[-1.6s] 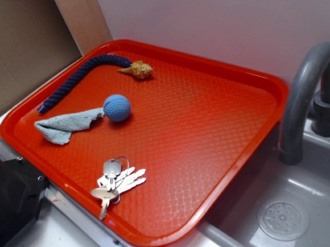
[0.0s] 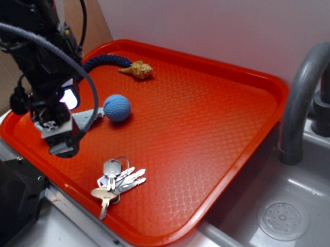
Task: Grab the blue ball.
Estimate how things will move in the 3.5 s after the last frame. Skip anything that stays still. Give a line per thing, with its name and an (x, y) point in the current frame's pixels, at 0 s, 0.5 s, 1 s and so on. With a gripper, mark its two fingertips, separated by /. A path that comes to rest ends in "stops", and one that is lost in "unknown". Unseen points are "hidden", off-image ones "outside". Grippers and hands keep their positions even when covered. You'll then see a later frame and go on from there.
blue dimpled ball: (117, 108) (117, 108) (117, 108) (117, 108) (117, 108) (112, 108) (107, 107) (103, 95)
robot's right gripper: (84, 105)/(82, 140) (98, 89)/(101, 116) (106, 94)/(112, 119) (122, 94)/(123, 115) (125, 94)/(126, 109) (123, 97)/(124, 108) (115, 94)/(116, 104) (106, 67)/(110, 74)

